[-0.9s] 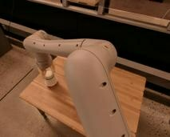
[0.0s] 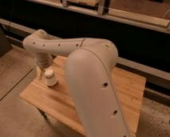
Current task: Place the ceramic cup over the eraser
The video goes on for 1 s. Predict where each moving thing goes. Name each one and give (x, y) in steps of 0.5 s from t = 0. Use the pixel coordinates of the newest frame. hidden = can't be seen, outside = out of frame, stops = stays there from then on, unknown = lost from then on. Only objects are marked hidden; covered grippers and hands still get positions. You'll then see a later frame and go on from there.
white ceramic cup: (50, 78) (59, 70) (60, 70)

